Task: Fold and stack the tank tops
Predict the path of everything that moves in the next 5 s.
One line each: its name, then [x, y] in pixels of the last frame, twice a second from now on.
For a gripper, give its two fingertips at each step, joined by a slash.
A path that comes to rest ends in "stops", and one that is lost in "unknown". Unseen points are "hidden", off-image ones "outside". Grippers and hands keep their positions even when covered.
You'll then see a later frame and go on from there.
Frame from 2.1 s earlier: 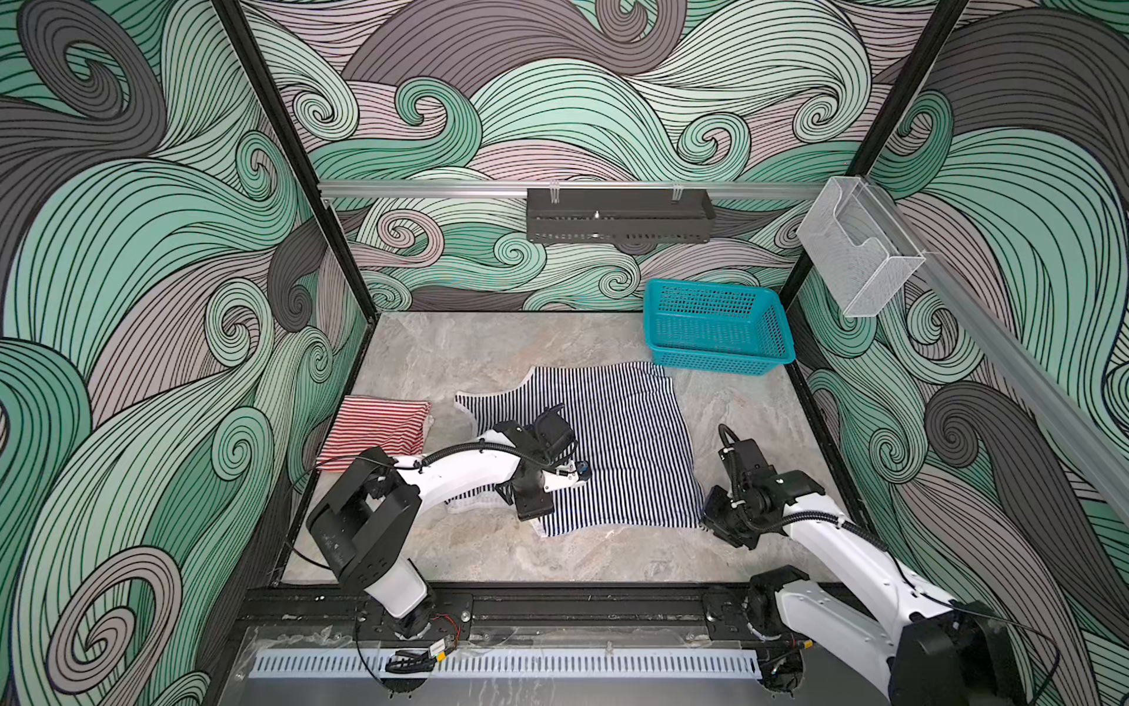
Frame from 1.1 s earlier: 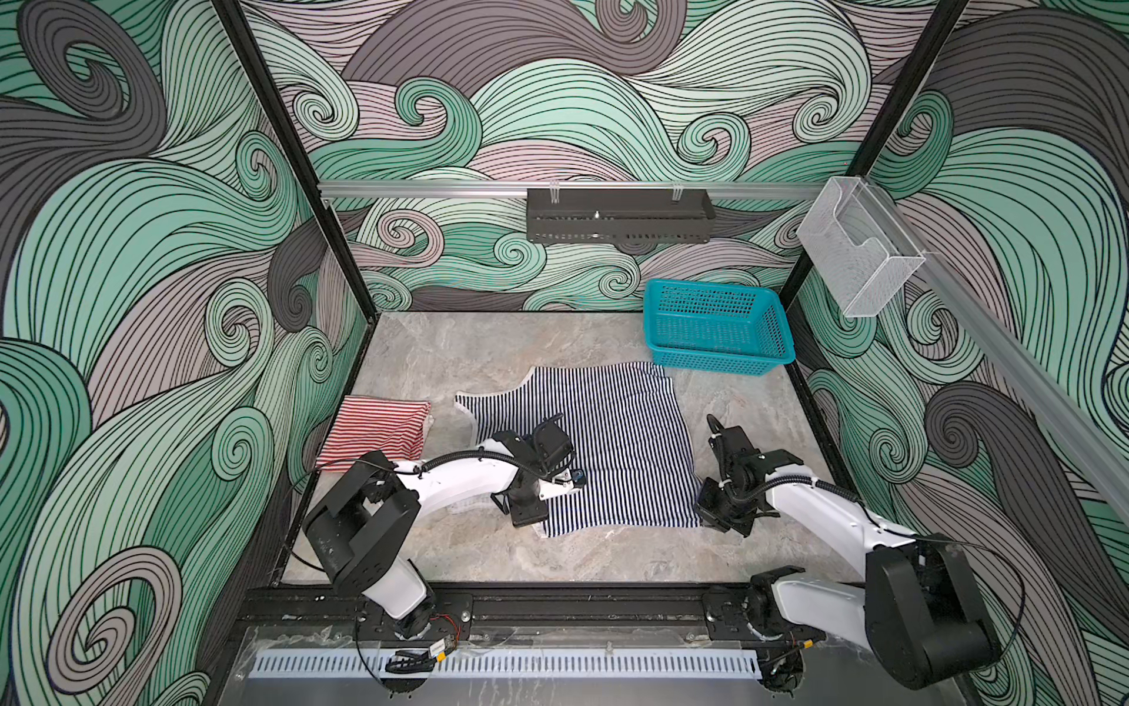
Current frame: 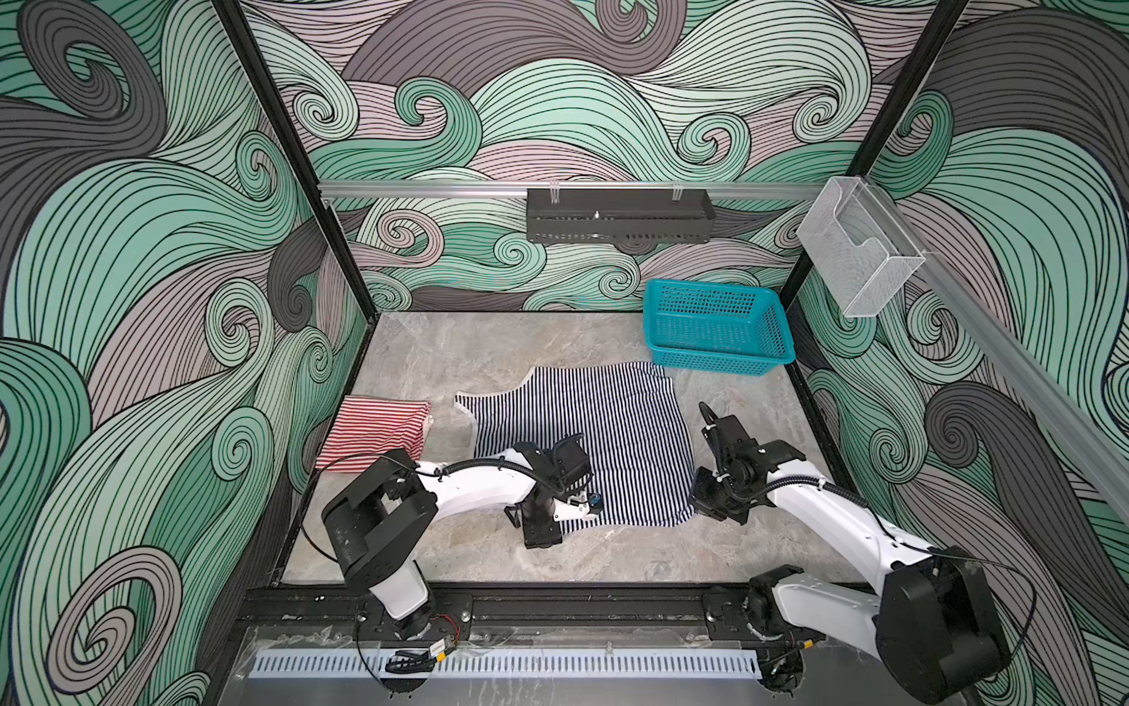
robot's left gripper: [543, 517]/[546, 547] [545, 531]/[545, 533] [541, 520]/[541, 522] [539, 458]/[539, 459] [515, 429]/[524, 446] [473, 475]/[487, 512] [453, 494]/[466, 521] [451, 489]/[455, 496] [436, 502]/[445, 516] [460, 468]/[468, 488] [475, 495]/[478, 504]
robot's right gripper: [698, 510]/[698, 510] [698, 510]/[698, 510] [695, 475]/[696, 475] [689, 441]/[689, 441] [675, 427]/[686, 431] [665, 460]/[676, 463] [663, 463]/[673, 466] [670, 466]/[678, 468] [676, 469]/[685, 471] [670, 458]/[676, 460] [667, 466]/[668, 466]

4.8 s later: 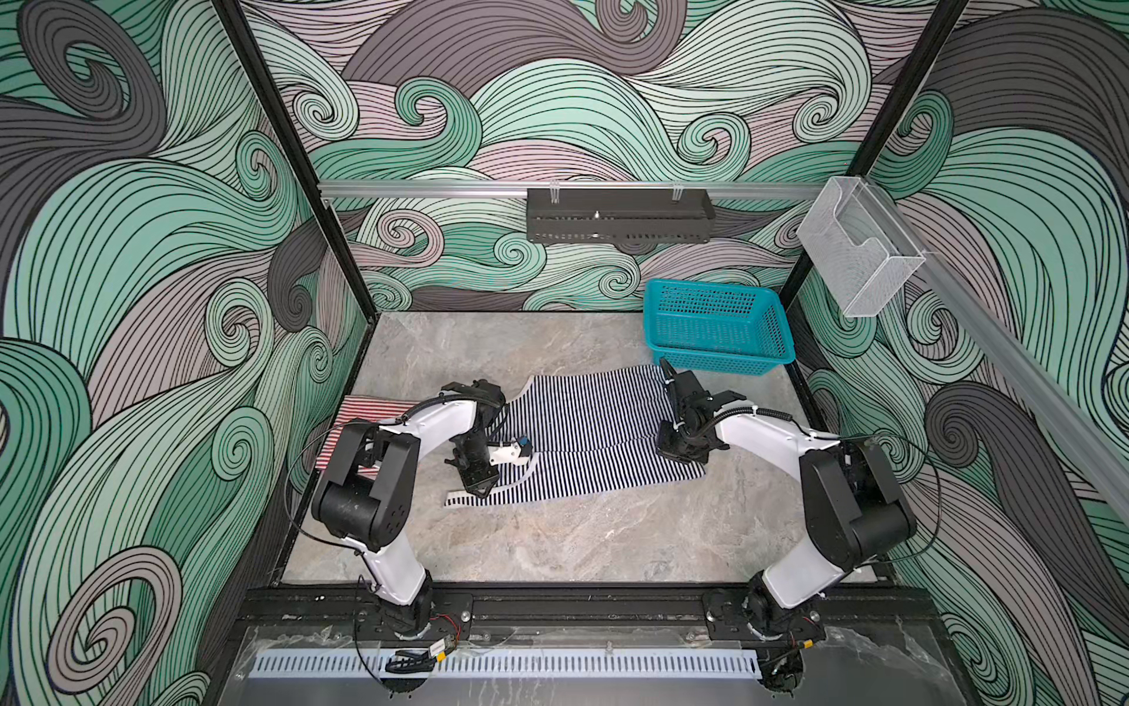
navy striped tank top: [580, 438] [577, 444] [568, 457] [560, 472] stops
robot's left gripper: [479, 490]/[483, 500] [469, 496]/[472, 505] [448, 515]/[450, 523] [436, 527]/[440, 541] [442, 461]/[451, 481] [484, 389]/[502, 404] [509, 400]/[528, 411] [510, 397]/[529, 408] [510, 398]/[530, 408] [520, 398]/[536, 407] [531, 408]/[532, 409]
robot's right gripper: [667, 456]/[668, 456] [662, 472]/[664, 473] [652, 501]/[654, 501] [649, 525]/[653, 526] [653, 529]/[675, 536] [661, 420]/[674, 426] [660, 408]/[671, 413] [659, 403]/[669, 407] [665, 406]/[665, 406] [664, 394]/[664, 394] [673, 408]/[673, 408]

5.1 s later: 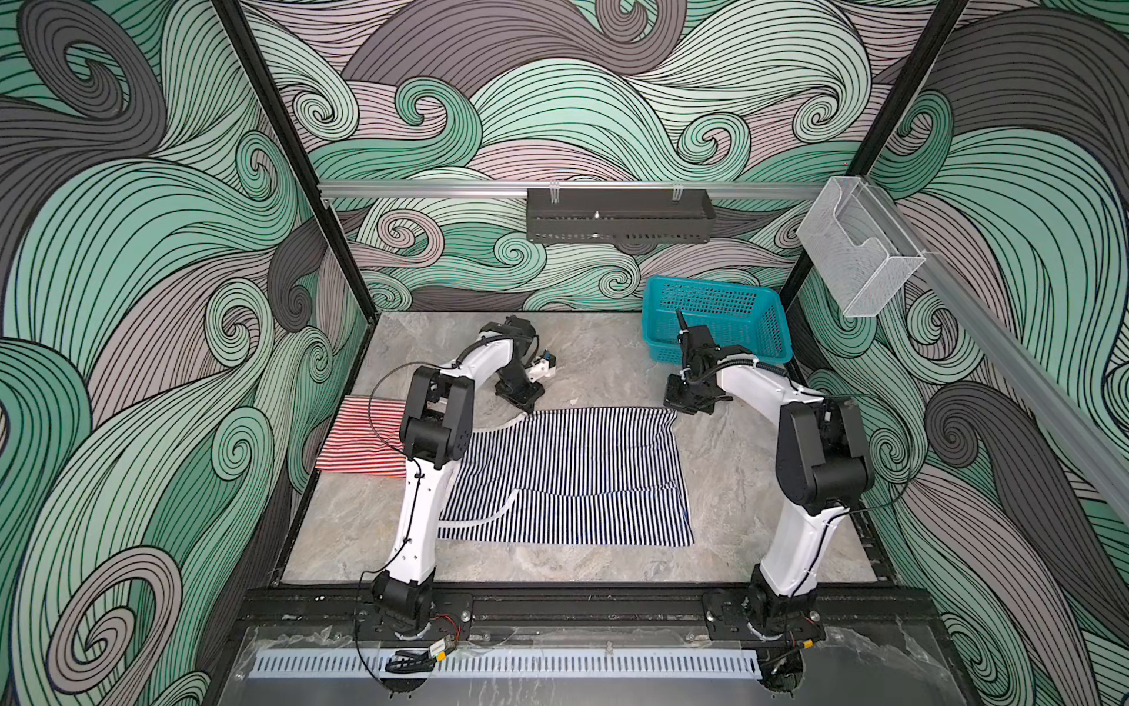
robot's left gripper: [530, 411]/[531, 411] [525, 403]/[526, 403] [523, 430]/[524, 430] [522, 459]/[523, 460] [522, 467]/[524, 469] [513, 473]/[519, 483] [476, 409]/[489, 421] [453, 438]/[467, 450] [445, 424]/[458, 437] [463, 386]/[475, 399] [503, 429]/[514, 445]
robot's right gripper: [676, 408]/[676, 408] [679, 413]/[679, 413] [680, 429]/[680, 429] [682, 460]/[682, 460] [680, 467]/[685, 469] [667, 456]/[676, 459] [653, 462]/[662, 465] [658, 465]/[668, 469] [662, 467]/[673, 471] [664, 480]/[677, 485] [655, 469]/[668, 473]

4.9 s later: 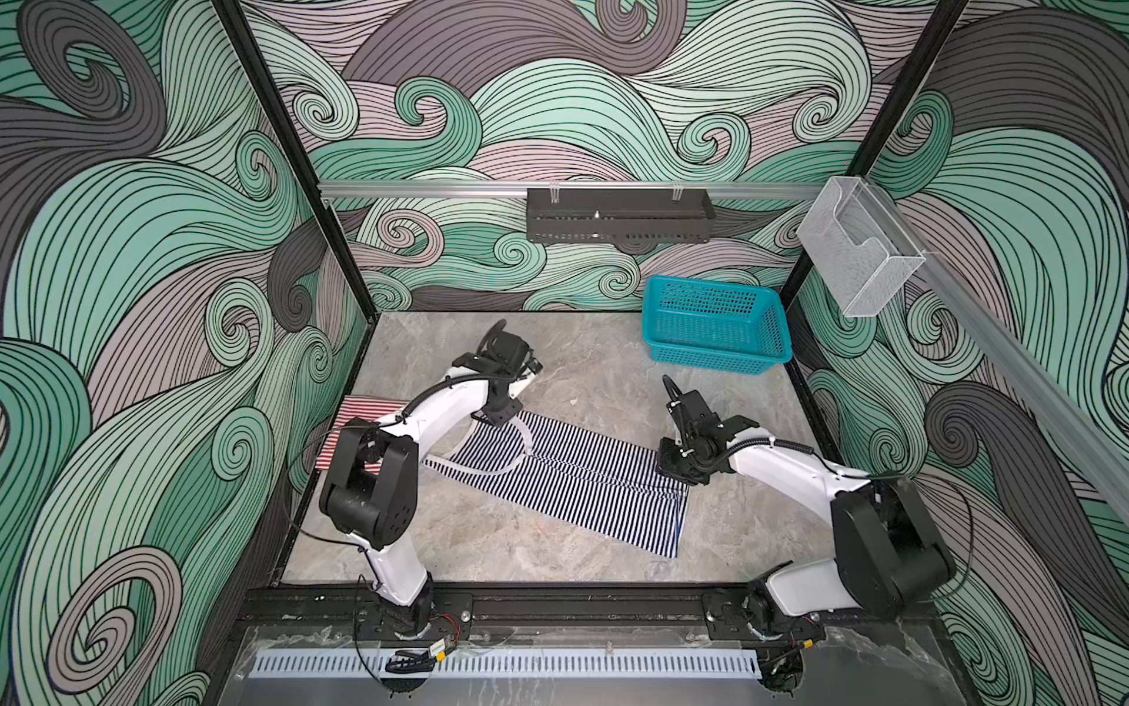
navy striped tank top: [566, 478] [566, 478] [587, 459] [554, 447] [543, 454] [543, 454] [543, 454] [542, 454] [543, 454] stops
robot's left gripper: [490, 400]/[502, 415] [501, 482]/[510, 499] [499, 428]/[507, 444] [492, 384]/[502, 398] [472, 398]/[487, 413] [478, 471]/[492, 496] [489, 481]/[502, 508] [486, 489]/[499, 517] [495, 501]/[504, 531] [511, 523]/[514, 552] [518, 542]/[519, 562]
robot's right gripper: [657, 470]/[669, 474] [653, 462]/[666, 466] [649, 476]/[662, 479] [578, 514]/[592, 513] [568, 518]/[588, 517] [569, 533]/[592, 537] [587, 547]/[607, 554] [577, 545]/[588, 550] [589, 548]/[589, 548] [606, 544]/[607, 544] [608, 543]/[608, 543]

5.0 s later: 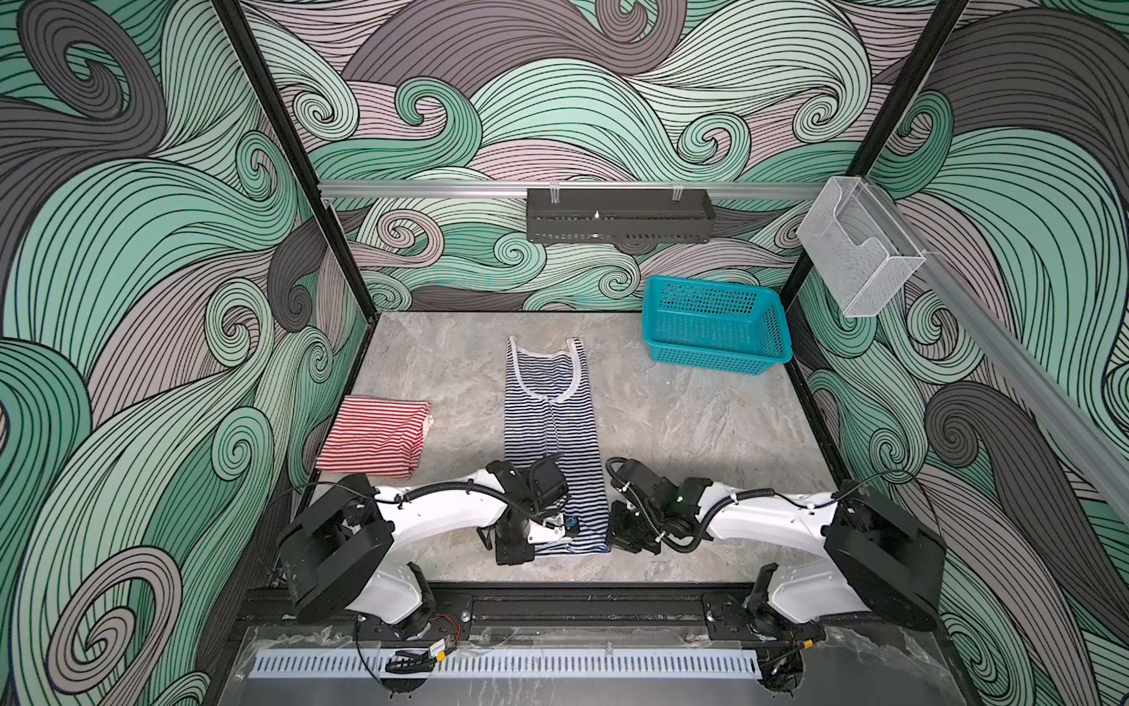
navy striped tank top: [552, 454] [554, 454] [554, 452] [568, 459] [571, 449] [571, 436] [570, 429] [570, 425] [570, 425] [568, 420] [565, 416]
robot's left gripper: [518, 542]/[519, 562] [517, 544]/[518, 564] [519, 545]/[519, 547] [550, 544]/[550, 545] [556, 495]/[556, 496] [539, 434]/[539, 435] [527, 419]/[527, 420] [520, 398]/[529, 411] [534, 410]/[539, 417] [524, 411]/[532, 421] [517, 398]/[525, 410]
robot's right gripper: [608, 543]/[608, 543] [612, 538]/[612, 538] [615, 529]/[615, 529] [637, 528]/[638, 528] [640, 478]/[640, 478] [610, 414]/[610, 414] [599, 408]/[599, 408] [594, 393]/[607, 398] [592, 406]/[593, 406] stops

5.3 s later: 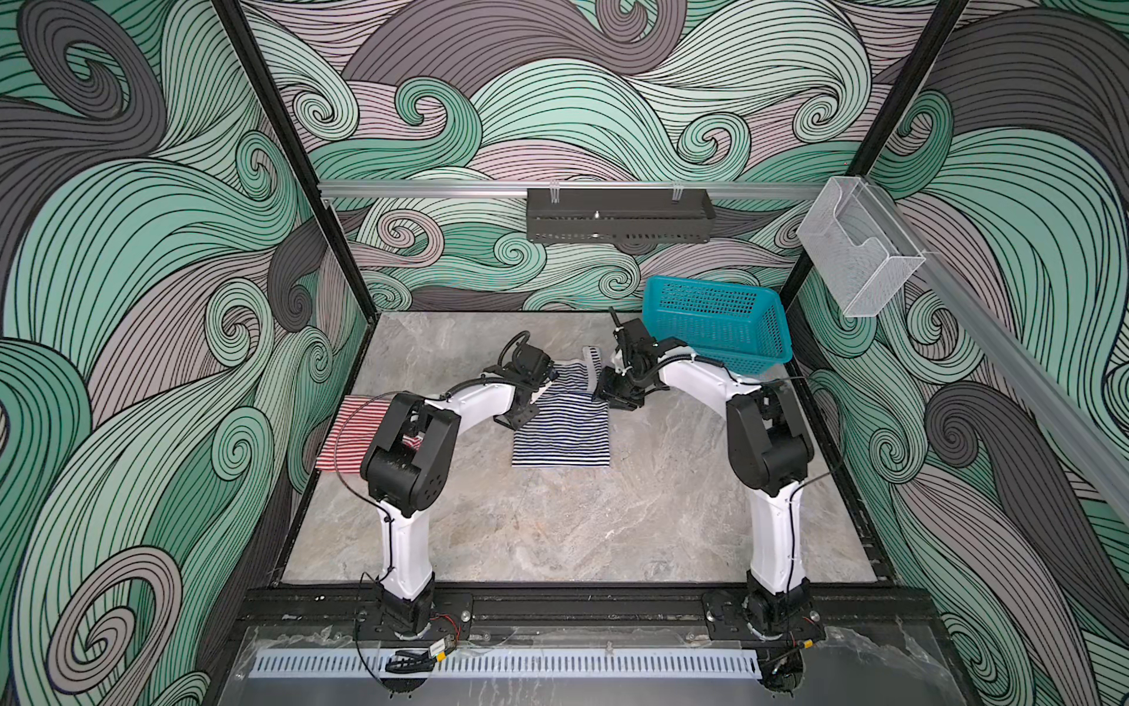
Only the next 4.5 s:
robot's left gripper: [505, 397]/[520, 415] [524, 393]/[540, 411] [516, 391]/[530, 409] [505, 396]/[522, 417] [501, 440]/[517, 471] stops
robot's right gripper: [592, 399]/[609, 405] [586, 398]/[594, 402] [571, 438]/[580, 442] [582, 451]/[597, 457] [594, 466]/[609, 478] [595, 458]/[607, 471] [597, 464]/[610, 474] [597, 468]/[610, 478] [596, 455]/[610, 466] [595, 459]/[609, 468]

